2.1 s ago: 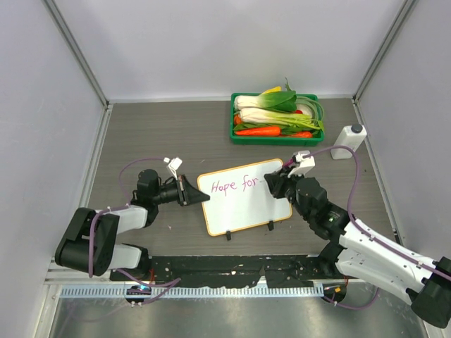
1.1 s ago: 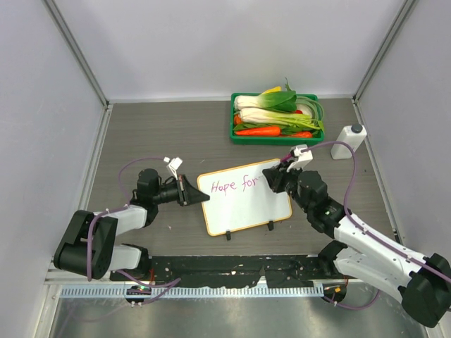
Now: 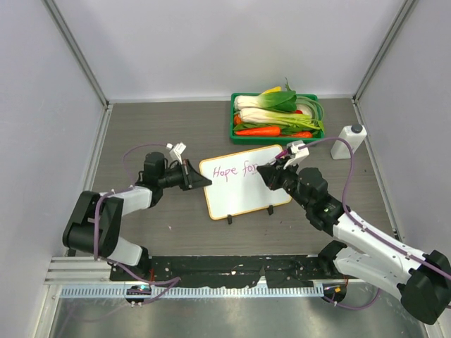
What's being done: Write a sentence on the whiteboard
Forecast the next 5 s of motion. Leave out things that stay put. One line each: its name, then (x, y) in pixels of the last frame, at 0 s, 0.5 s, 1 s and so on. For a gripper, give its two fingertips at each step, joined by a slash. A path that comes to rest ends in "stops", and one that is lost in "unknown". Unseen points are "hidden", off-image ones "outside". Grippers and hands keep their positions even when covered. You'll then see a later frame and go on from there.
orange-framed whiteboard: (245, 182) (247, 177) (249, 171) stops
magenta marker: (269, 163) (254, 164) (239, 165) (234, 165) (231, 165) (232, 166) (232, 167) (233, 172) (232, 172) (233, 169) (234, 167)
robot's left gripper: (209, 182)/(210, 182) (214, 174)/(214, 174) stops
robot's right gripper: (258, 167)/(261, 167) (244, 171)/(246, 170) (230, 169)/(233, 168) (226, 171)/(229, 170) (224, 168)/(226, 167) (224, 169)/(227, 168) (225, 172)/(227, 171) (227, 177)/(229, 176) (226, 176)/(228, 176) (226, 172)/(229, 172) (227, 172)/(230, 172)

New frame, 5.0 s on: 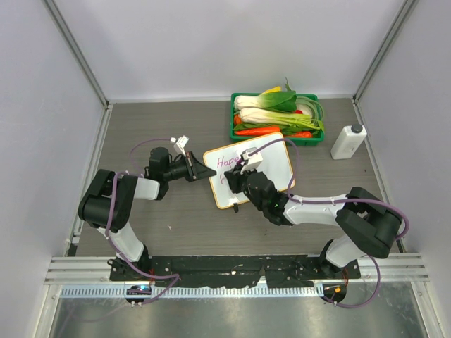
robot's right gripper: (227, 172)/(230, 171) (229, 175)/(231, 174) (231, 175)/(234, 175) (233, 168)/(235, 167) (233, 171)/(235, 171) (231, 172)/(233, 172) (230, 174)/(233, 174) (232, 175)/(235, 174) (234, 171)/(236, 171) (233, 171)/(236, 171) (236, 175)/(239, 174)

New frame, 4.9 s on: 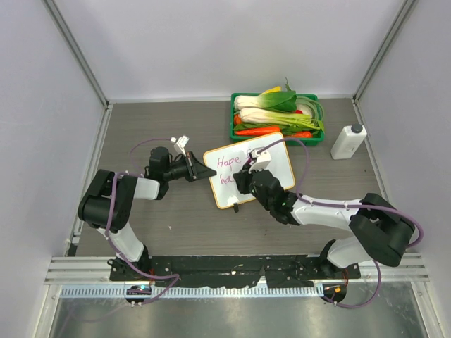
magenta marker: (242, 169) (242, 165) (242, 163) (243, 167) (245, 170) (245, 169) (243, 164) (243, 163) (245, 162) (247, 162) (249, 161)

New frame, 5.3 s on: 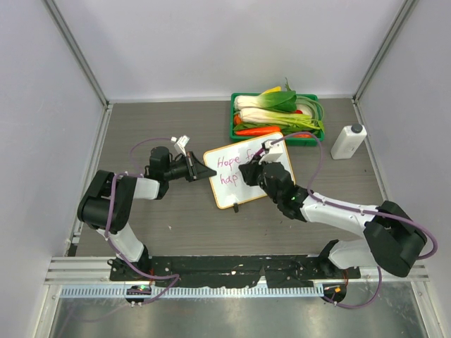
magenta marker: (249, 161) (251, 164) (252, 168) (252, 170) (250, 161) (249, 159) (249, 160) (252, 162) (252, 164) (256, 161) (265, 161)
robot's right gripper: (241, 166)/(244, 166) (243, 167)/(245, 167) (243, 170)/(246, 170) (246, 177)/(248, 177) (243, 169)/(246, 169) (241, 165)/(244, 165) (243, 167)/(245, 166) (246, 168)/(248, 167) (246, 171)/(248, 171) (244, 170)/(247, 170) (256, 163)/(258, 163)

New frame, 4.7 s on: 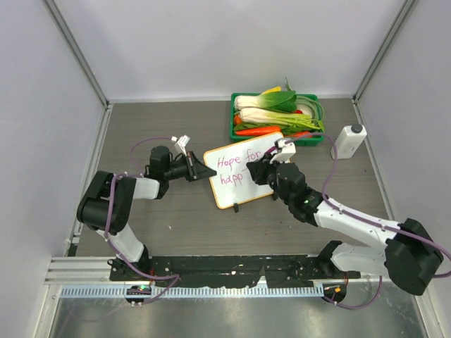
magenta marker: (259, 159) (268, 163) (267, 163) (265, 162) (262, 160) (259, 159) (256, 159) (254, 160) (256, 161) (259, 163) (257, 159)
robot's right gripper: (249, 164)/(251, 164) (258, 167)/(260, 167) (257, 169)/(260, 169) (257, 168)/(260, 168) (258, 169)/(260, 169) (252, 164)/(255, 164) (248, 166)/(250, 166) (247, 165)/(249, 165) (249, 168)/(252, 168) (252, 169)/(254, 169) (251, 164)/(253, 164)

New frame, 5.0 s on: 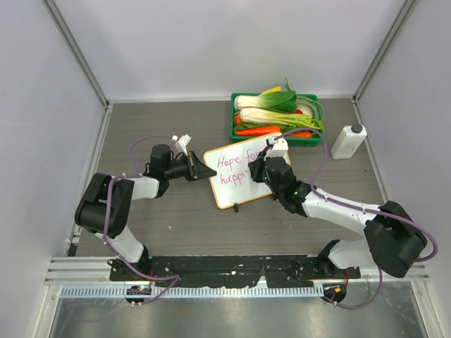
robot's right gripper: (251, 164)/(253, 164) (251, 165)/(253, 165) (250, 170)/(252, 169) (249, 176)/(252, 176) (254, 167)/(257, 167) (259, 166)/(262, 166) (259, 162)/(262, 162) (257, 163)/(260, 163) (256, 167)/(259, 166) (258, 167)/(261, 167) (260, 165)/(263, 165)

